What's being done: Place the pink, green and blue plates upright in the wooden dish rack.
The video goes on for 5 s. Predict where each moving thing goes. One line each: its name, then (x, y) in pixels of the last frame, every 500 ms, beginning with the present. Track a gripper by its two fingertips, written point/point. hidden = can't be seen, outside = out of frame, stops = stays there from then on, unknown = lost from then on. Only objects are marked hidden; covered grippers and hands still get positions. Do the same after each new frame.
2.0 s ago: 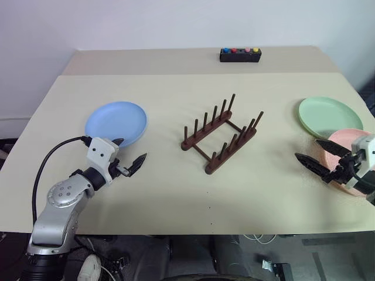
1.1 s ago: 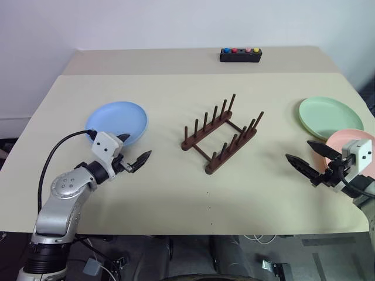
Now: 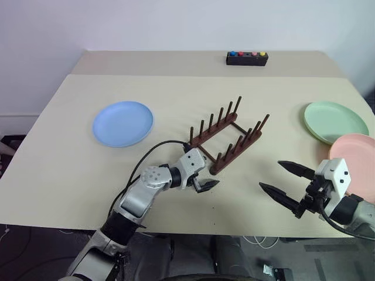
wooden dish rack: (226, 139) (236, 134) (237, 138) (244, 146) (249, 149) (251, 150) (253, 150) (253, 150) (253, 150) (251, 148) (250, 139)
left gripper: (208, 159)/(220, 181) (216, 160)/(223, 166) (210, 163)/(215, 169) (210, 163)/(211, 172) (214, 163)/(216, 176) (217, 161)/(219, 182) (217, 161)/(218, 187) (200, 180)/(200, 184) (216, 184)/(217, 186) (219, 176)/(220, 179) (218, 164)/(219, 166)
right gripper: (278, 162)/(259, 183) (275, 159)/(256, 180) (272, 162)/(254, 183) (274, 172)/(257, 191) (275, 171)/(257, 191) (275, 170)/(257, 191) (277, 170)/(259, 191) (281, 188)/(279, 191) (282, 182)/(281, 184) (279, 172)/(278, 174) (278, 163)/(276, 165)

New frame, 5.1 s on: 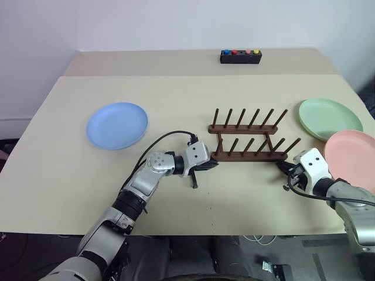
wooden dish rack: (250, 137) (248, 130) stops
pink plate: (361, 165) (361, 165) (361, 165) (361, 165) (361, 165) (361, 165) (363, 148) (355, 79) (306, 63) (304, 68) (303, 76)
green plate: (330, 121) (330, 121) (330, 121) (330, 121) (330, 121) (330, 120) (326, 117) (323, 118) stops
left gripper: (217, 162)/(219, 164) (216, 153)/(217, 156) (215, 152)/(216, 155) (207, 163)/(207, 166) (208, 171)/(208, 174) (211, 174)/(212, 177) (213, 174)/(213, 177) (211, 172)/(212, 175) (208, 169)/(209, 172) (206, 169)/(206, 172) (204, 169)/(205, 172)
right gripper: (277, 161)/(276, 163) (275, 153)/(274, 155) (275, 151)/(274, 153) (313, 155)/(292, 172) (327, 162)/(306, 174) (330, 168)/(317, 173) (332, 162)/(328, 164) (338, 104)/(334, 106) (313, 71)/(309, 73) (319, 70)/(315, 72) (320, 75)/(316, 76)

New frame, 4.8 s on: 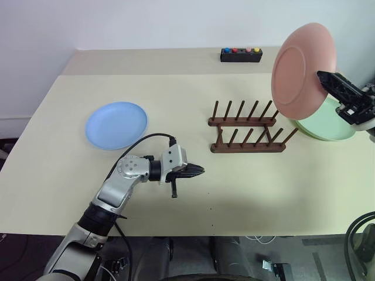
pink plate: (304, 71) (303, 82) (300, 95) (296, 110) (293, 109) (291, 109) (289, 108) (287, 108) (286, 107) (289, 108) (292, 109)
green plate: (323, 118) (323, 118) (323, 118) (323, 118) (322, 117) (322, 117) (324, 115) (345, 110) (368, 91) (332, 35) (292, 35)
left gripper: (204, 169)/(205, 172) (204, 169)/(205, 172) (204, 169)/(205, 172) (205, 169)/(205, 171) (205, 168)/(205, 171) (205, 168)/(206, 171) (205, 169)/(205, 172) (206, 168)/(207, 171) (209, 162)/(210, 165) (202, 156)/(203, 159) (196, 156)/(197, 159)
right gripper: (321, 71)/(317, 73) (319, 81)/(315, 82) (317, 89)/(314, 90) (318, 97)/(313, 99) (330, 120)/(316, 124) (341, 142)/(319, 149) (322, 135)/(309, 141) (328, 135)/(324, 137) (349, 120)/(344, 123) (326, 67)/(315, 73) (304, 48)/(290, 54)

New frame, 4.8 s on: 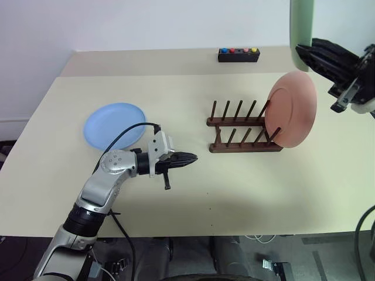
green plate: (301, 23) (279, 53) (264, 77) (261, 87) (260, 94) (261, 105) stops
left gripper: (197, 156)/(198, 159) (195, 158)/(196, 160) (194, 158)/(195, 161) (194, 158)/(195, 161) (194, 158)/(195, 161) (194, 157)/(195, 160) (191, 153)/(193, 157) (188, 148)/(190, 152) (147, 124)/(159, 131) (95, 110)/(115, 113) (86, 119)/(100, 125)
right gripper: (311, 40)/(295, 47) (295, 60)/(283, 64) (282, 77)/(273, 80) (277, 87)/(269, 89) (276, 91)/(267, 93) (278, 93)/(266, 95) (282, 89)/(269, 99) (284, 85)/(270, 104) (268, 92)/(252, 126) (246, 107)/(232, 145) (241, 109)/(229, 148)

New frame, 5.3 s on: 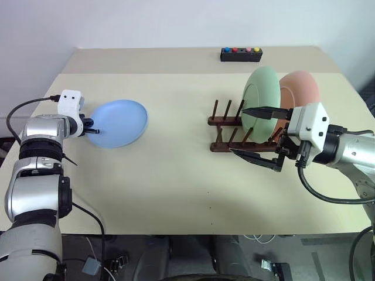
blue plate: (117, 124) (148, 95) (184, 60) (200, 59) (214, 58) (212, 54) (216, 41) (222, 19) (221, 49) (224, 71) (226, 81)
left gripper: (90, 121)/(94, 122) (115, 90)/(118, 90) (142, 53)/(146, 53) (157, 52)/(161, 52) (169, 52)/(173, 51) (124, 52)/(148, 48) (109, 85)/(137, 88) (156, 126)/(175, 140) (173, 133)/(189, 154) (178, 133)/(193, 155) (179, 133)/(195, 156)
right gripper: (242, 111)/(229, 149) (240, 97)/(227, 134) (230, 85)/(220, 116) (217, 96)/(213, 113) (206, 105)/(207, 110) (206, 104)/(208, 109) (212, 84)/(210, 89) (224, 40)/(214, 48) (232, 53)/(221, 56) (236, 69)/(226, 71) (237, 79)/(227, 79)

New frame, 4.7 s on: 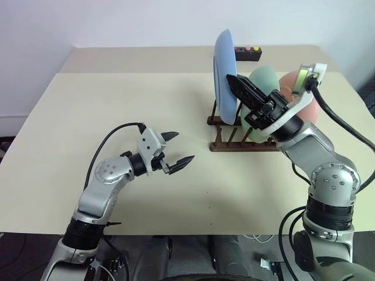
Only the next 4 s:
blue plate: (226, 77) (227, 84) (228, 94) (230, 109) stops
left gripper: (179, 133)/(195, 156) (179, 133)/(195, 156) (179, 134)/(196, 156) (180, 134)/(196, 157) (181, 135)/(197, 157) (182, 135)/(197, 157) (169, 130)/(185, 152) (146, 129)/(163, 148) (137, 138)/(154, 155)
right gripper: (236, 74)/(226, 76) (237, 82)/(227, 82) (237, 89)/(227, 88) (241, 92)/(229, 91) (253, 89)/(241, 91) (285, 76)/(273, 86) (320, 93)/(315, 97) (317, 139)/(314, 142) (335, 160)/(332, 163)

